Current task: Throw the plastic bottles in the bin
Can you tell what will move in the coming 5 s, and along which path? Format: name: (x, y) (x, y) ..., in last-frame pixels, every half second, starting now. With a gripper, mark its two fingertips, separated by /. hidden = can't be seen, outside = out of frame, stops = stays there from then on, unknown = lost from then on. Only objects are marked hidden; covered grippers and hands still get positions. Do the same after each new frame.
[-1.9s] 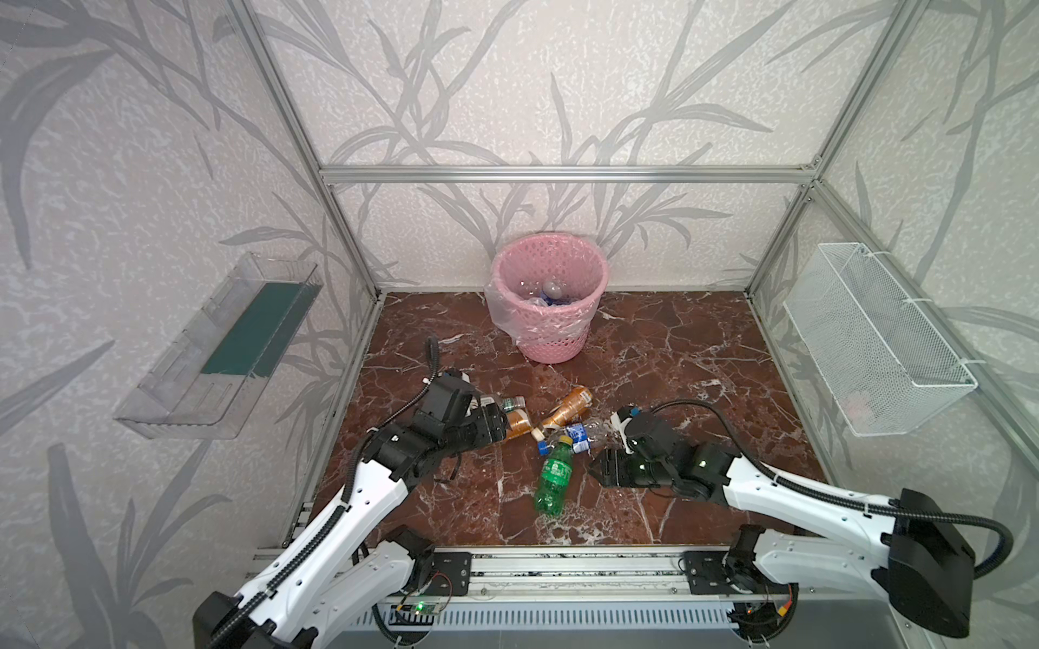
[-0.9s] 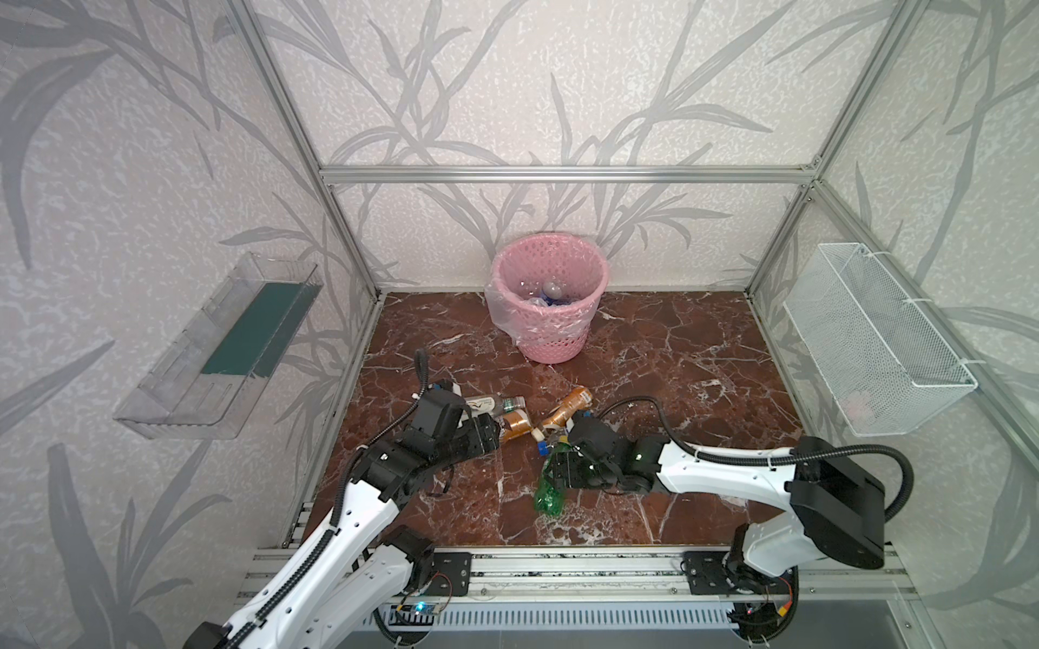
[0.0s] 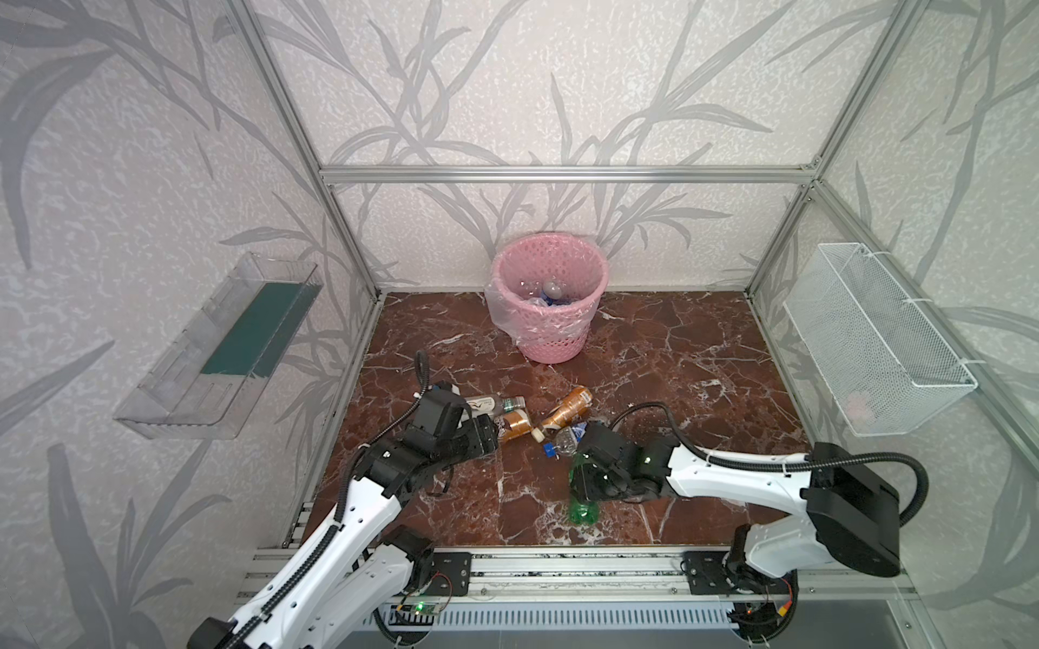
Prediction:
green soda bottle: (583, 485) (610, 493) (575, 356) (551, 276) stops
brown drink bottle: (503, 428) (503, 428) (503, 428) (503, 428) (503, 428) (503, 428) (503, 428) (502, 430) (502, 432) (510, 444) (514, 450)
robot's left gripper: (463, 441)/(497, 429) (464, 443)/(498, 431) (469, 430)/(502, 418) (465, 429)/(499, 416) (464, 438)/(498, 425) (470, 439)/(503, 427) (478, 424)/(513, 420) (485, 425)/(519, 424) (490, 427)/(525, 427) (501, 438)/(533, 439) (503, 455)/(531, 457)
robot's right gripper: (572, 489)/(595, 488) (600, 498)/(623, 494) (581, 295)/(614, 295) (602, 373)/(641, 373) (609, 441)/(643, 442) (602, 448)/(634, 452) stops

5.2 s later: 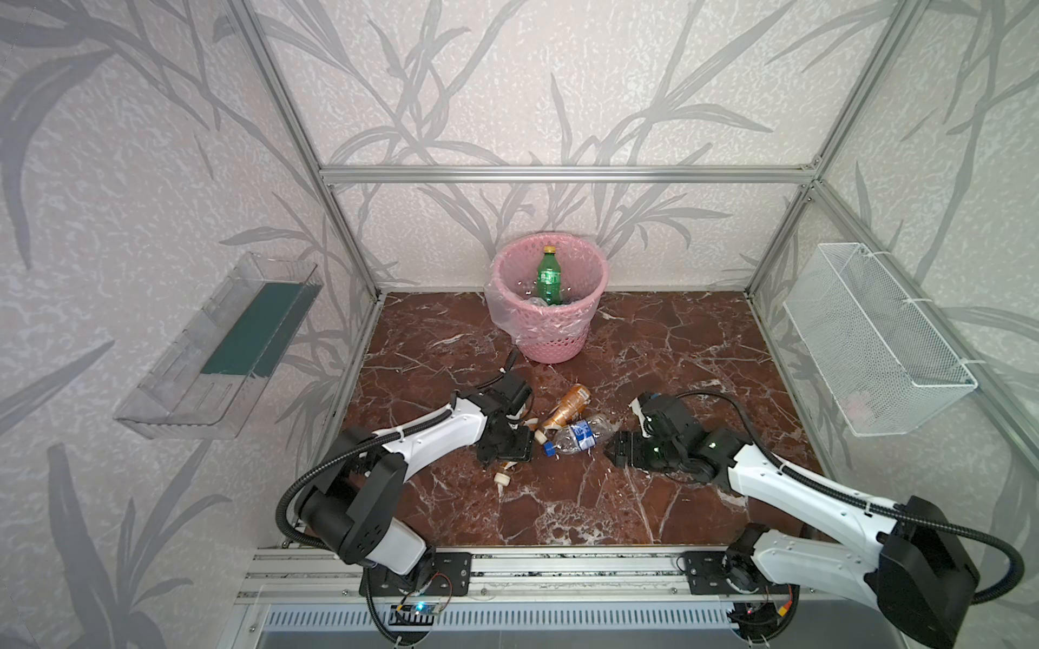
brown drink bottle: (515, 451) (513, 451) (511, 451) (496, 464) (514, 312) hidden hidden hidden hidden hidden hidden
robot's left gripper: (503, 456)/(531, 458) (502, 444)/(528, 445) (505, 442)/(525, 443) (487, 470)/(508, 469) (499, 392)/(521, 390) (499, 273)/(540, 264) (470, 385)/(508, 374) (463, 424)/(499, 410) stops
robot's right gripper: (604, 452)/(635, 456) (604, 452)/(635, 456) (605, 454)/(635, 458) (605, 456)/(635, 460) (604, 455)/(634, 459) (612, 444)/(642, 449) (609, 450)/(638, 456) (598, 443)/(629, 455) (587, 422)/(618, 441) (585, 425)/(618, 450) (577, 417)/(608, 443)

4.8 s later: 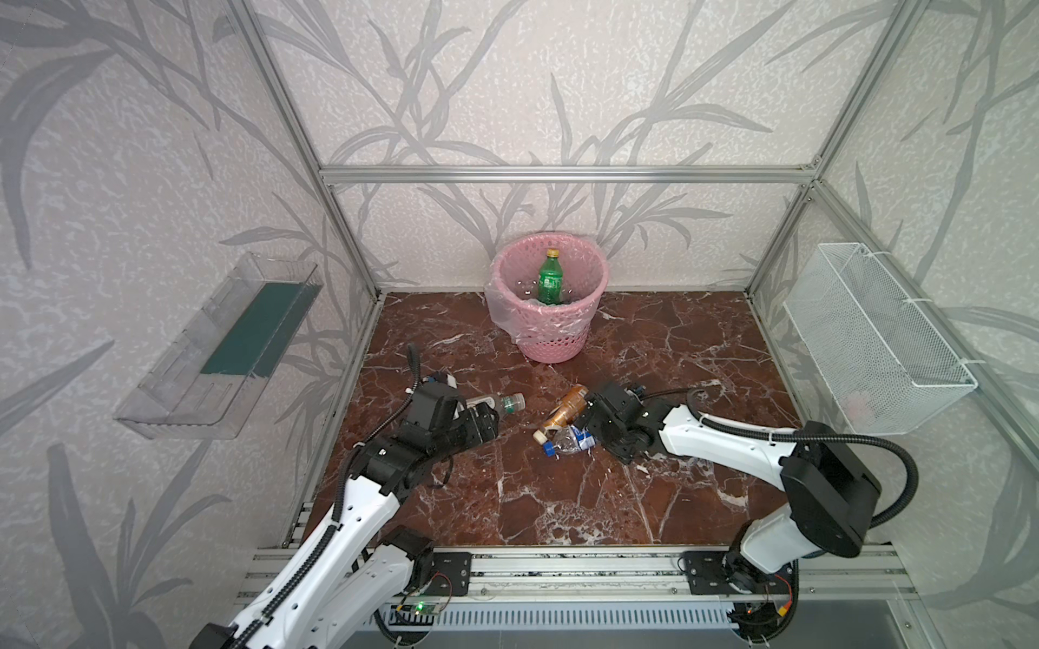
clear bottle with blue label: (580, 435) (581, 436) (591, 444) (611, 461) (620, 470) (620, 471) (623, 472) (625, 472) (627, 467) (595, 314) (558, 265)
robot's right gripper: (581, 420)/(612, 446) (573, 417)/(604, 442) (578, 424)/(607, 444) (599, 450)/(630, 459) (604, 475)/(636, 472) (602, 478)/(632, 473) (606, 480)/(636, 476) (614, 482)/(638, 479) (617, 479)/(639, 476) (584, 290)/(612, 290) (580, 303)/(618, 303)

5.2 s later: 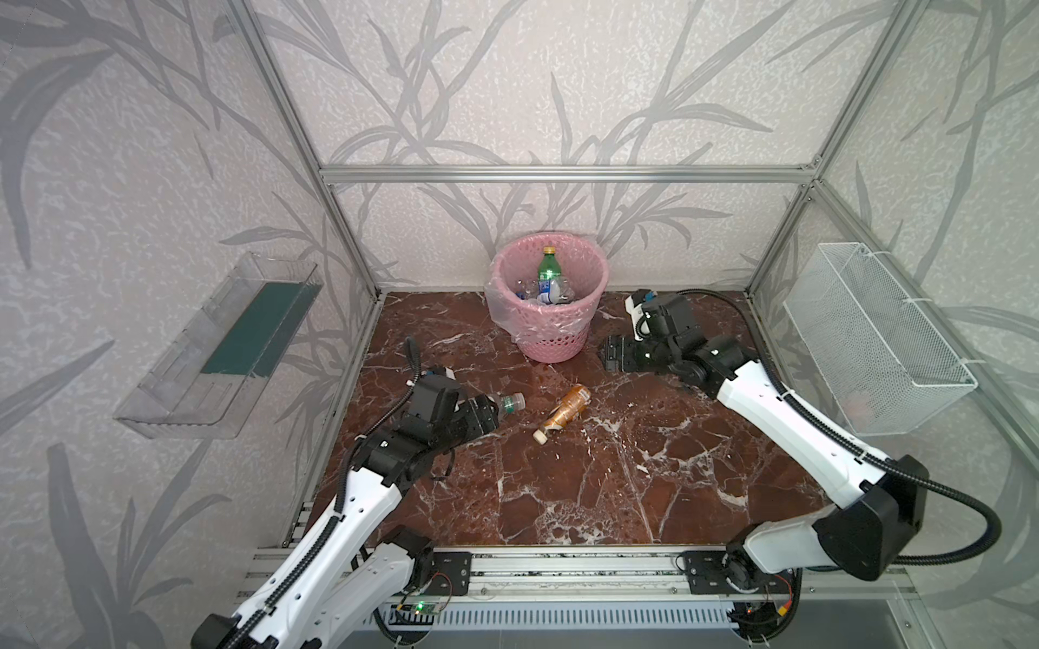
robot's left gripper: (462, 423)/(496, 408) (461, 422)/(497, 409) (457, 406)/(497, 402) (458, 399)/(497, 397) (458, 400)/(497, 399) (461, 402)/(500, 402) (466, 416)/(504, 414) stops
robot's right gripper: (598, 350)/(633, 350) (598, 421)/(630, 422) (590, 435)/(620, 435) stops

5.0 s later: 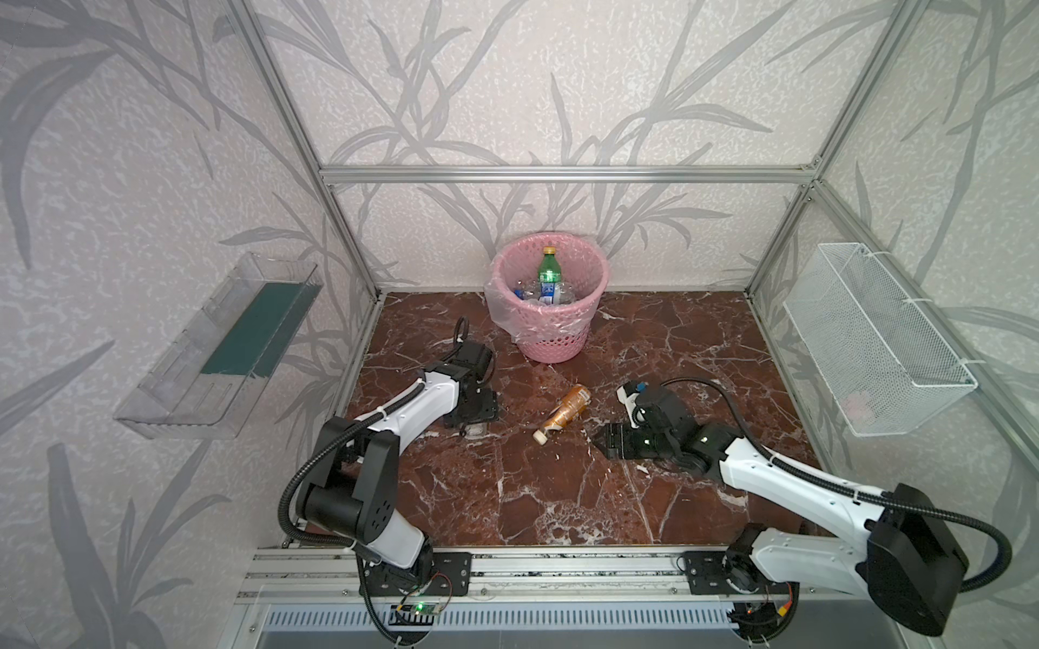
clear bottle with green neck band: (477, 407) (477, 407) (474, 407) (477, 382) (525, 259) (570, 261) (570, 273) stops
robot's left gripper: (461, 420)/(491, 415) (460, 420)/(486, 416) (460, 420)/(482, 417) (463, 420)/(485, 415) (490, 237)/(531, 225) (453, 368)/(493, 356) (448, 406)/(487, 391) (446, 419)/(484, 403) stops
robot's right gripper: (593, 441)/(620, 440) (594, 443)/(621, 443) (595, 443)/(620, 443) (597, 445)/(623, 445) (611, 438)/(637, 438) (608, 442)/(635, 443) (597, 438)/(624, 442) (579, 422)/(608, 429) (566, 409)/(596, 418) (557, 399)/(589, 410) (557, 406)/(584, 415)

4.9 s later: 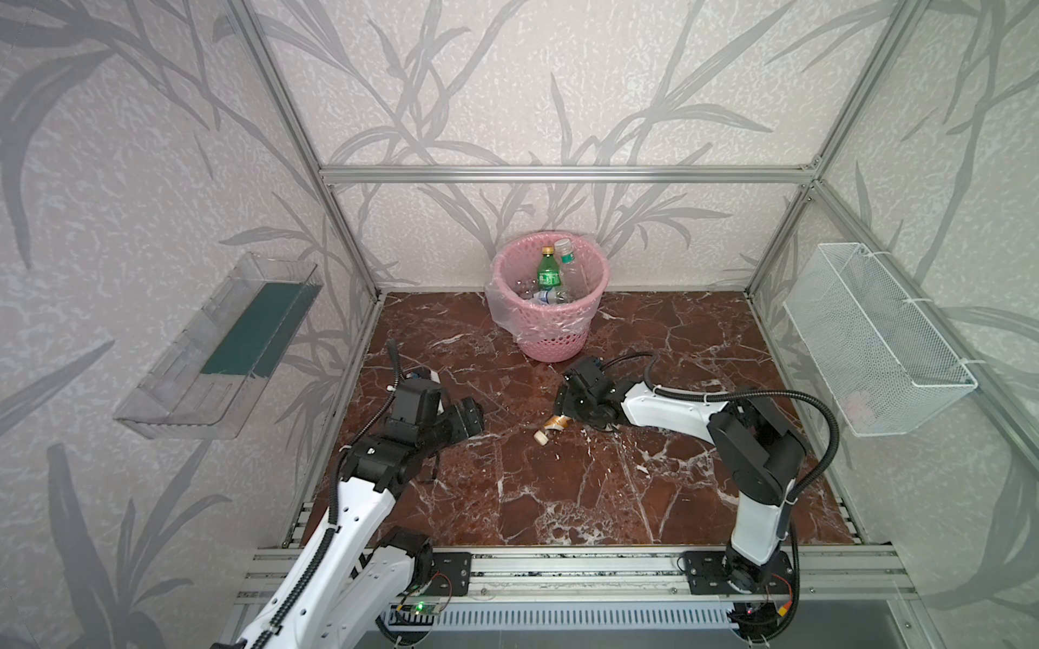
brown drink bottle: (565, 414) (578, 421) (614, 450) (633, 459) (598, 332) (559, 292) (544, 276) stops
robot's left gripper: (443, 425)/(481, 409) (444, 425)/(482, 409) (445, 424)/(482, 408) (448, 423)/(485, 407) (449, 408)/(485, 391) (444, 410)/(481, 393) (442, 409)/(478, 391) (398, 407)/(439, 385) (367, 435)/(407, 410) (382, 402)/(421, 385) (401, 383)/(440, 373)
robot's right gripper: (555, 404)/(585, 413) (564, 410)/(585, 415) (600, 444)/(622, 445) (622, 458)/(644, 459) (574, 253)/(605, 258) (599, 331)/(635, 334) (643, 385)/(676, 393) (666, 388)/(701, 394) (685, 396)/(726, 401) (675, 374)/(715, 375) (664, 376)/(702, 372)

